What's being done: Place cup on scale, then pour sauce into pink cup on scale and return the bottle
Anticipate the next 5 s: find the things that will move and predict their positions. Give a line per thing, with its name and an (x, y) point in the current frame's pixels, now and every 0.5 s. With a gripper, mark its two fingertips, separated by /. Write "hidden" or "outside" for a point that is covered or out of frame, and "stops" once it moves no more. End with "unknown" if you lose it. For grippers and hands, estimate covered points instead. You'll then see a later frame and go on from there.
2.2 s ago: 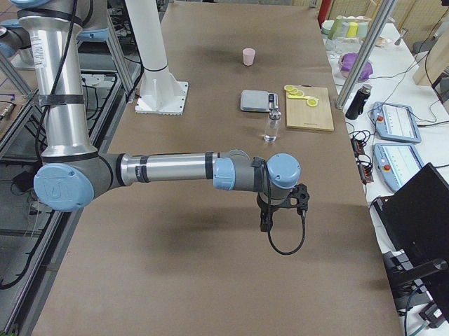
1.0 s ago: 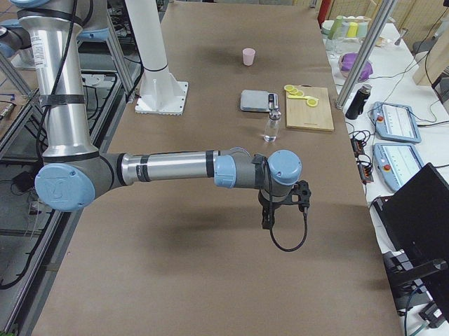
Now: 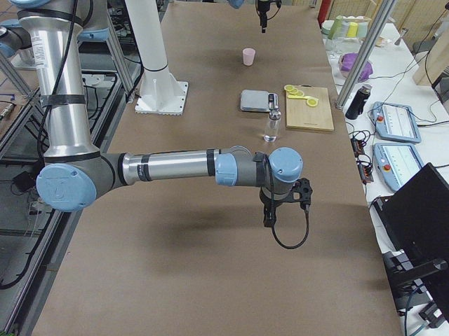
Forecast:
pink cup: (248, 57) (248, 57) (248, 57) (248, 57) (247, 57) (255, 52) hidden hidden (257, 88) stops
robot's left gripper: (260, 27)/(262, 34) (254, 41)/(256, 49) (249, 44)/(250, 52) (245, 48)/(246, 55) (245, 53)/(245, 55) (252, 48)/(252, 48) (255, 53)/(256, 53) (258, 70)/(258, 71) (256, 84)/(256, 84) (253, 87)/(253, 87) (254, 79)/(258, 84)
robot's right gripper: (266, 197)/(267, 221) (266, 197)/(266, 221) (266, 197)/(266, 221) (266, 197)/(266, 221) (267, 194)/(268, 218) (277, 169)/(279, 191) (291, 129)/(294, 149) (288, 118)/(294, 136) (272, 102)/(277, 119) (264, 94)/(270, 110) (265, 88)/(272, 103)

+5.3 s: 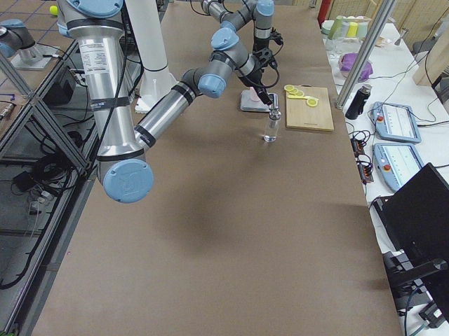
clear glass sauce bottle: (272, 126) (272, 126) (272, 126) (272, 126) (272, 126) (272, 126) (272, 126) (273, 126) (274, 123) (277, 111) (274, 106)
robot's left gripper: (256, 65)/(261, 73) (259, 51)/(264, 59) (259, 50)/(264, 58) (259, 50)/(264, 58) (259, 50)/(265, 58) (259, 50)/(265, 58) (259, 50)/(264, 58) (259, 50)/(264, 59) (259, 51)/(264, 59) (259, 50)/(265, 58) (261, 46)/(266, 54)
robot's right gripper: (262, 90)/(270, 105) (249, 105)/(254, 119) (249, 121)/(253, 135) (253, 121)/(257, 135) (261, 122)/(267, 134) (268, 121)/(273, 133) (270, 120)/(276, 132) (271, 120)/(276, 131) (275, 120)/(279, 128) (281, 107)/(286, 114) (268, 103)/(273, 104)

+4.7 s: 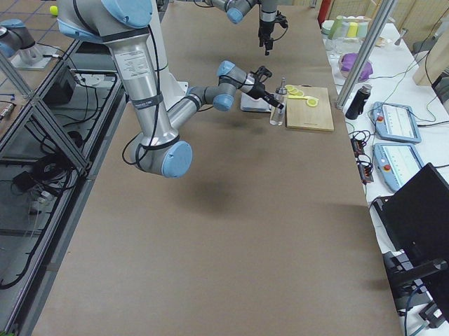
clear glass sauce bottle: (279, 106) (270, 106) (265, 105) (268, 100) (270, 97) (269, 95) (269, 96) (270, 99) (270, 103) (266, 108) (261, 113)
robot's left gripper: (260, 49)/(266, 57) (263, 42)/(266, 50) (263, 38)/(266, 46) (263, 38)/(265, 46) (264, 39)/(266, 47) (264, 39)/(267, 47) (265, 38)/(267, 47) stops
robot's right gripper: (277, 104)/(282, 108) (263, 104)/(267, 102) (263, 105)/(267, 99) (267, 101)/(271, 92) (269, 99)/(271, 89) (267, 97)/(269, 86) (267, 96)/(268, 86) (266, 99)/(270, 92) (269, 103)/(273, 102) (262, 112)/(266, 117) (256, 113)/(261, 120)

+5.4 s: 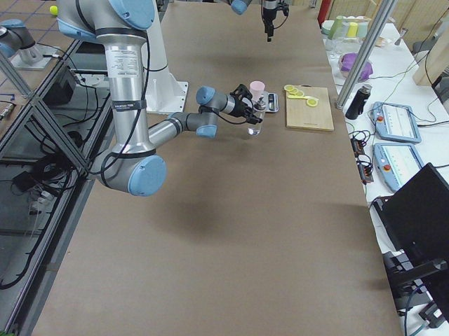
clear glass sauce bottle: (257, 118) (257, 119) (257, 121) (257, 123) (257, 124) (257, 126) (257, 129) stops
robot's right gripper: (256, 114)/(261, 121) (256, 115)/(262, 123) (256, 118)/(262, 126) (256, 120)/(262, 128) (256, 121)/(262, 129) (256, 122)/(262, 130) (256, 124)/(262, 132) (255, 124)/(261, 133) (254, 124)/(261, 133) (250, 126)/(258, 138) (238, 127)/(246, 141)

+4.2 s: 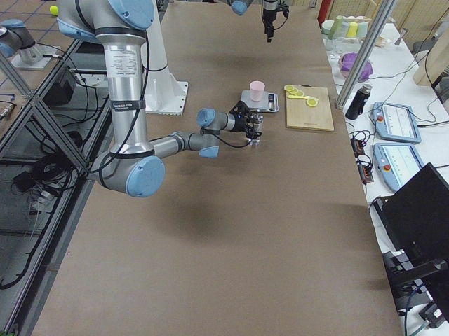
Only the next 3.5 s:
robot's left gripper: (265, 36)/(267, 44) (265, 36)/(267, 44) (265, 37)/(268, 45) (264, 39)/(267, 47) (271, 17)/(271, 25) outside outside outside
robot's right gripper: (252, 122)/(261, 134) (247, 128)/(255, 141) (235, 127)/(243, 141) (251, 138)/(258, 155) (259, 178)/(267, 197) (262, 208)/(264, 232) (263, 215)/(263, 240) (264, 214)/(264, 239)

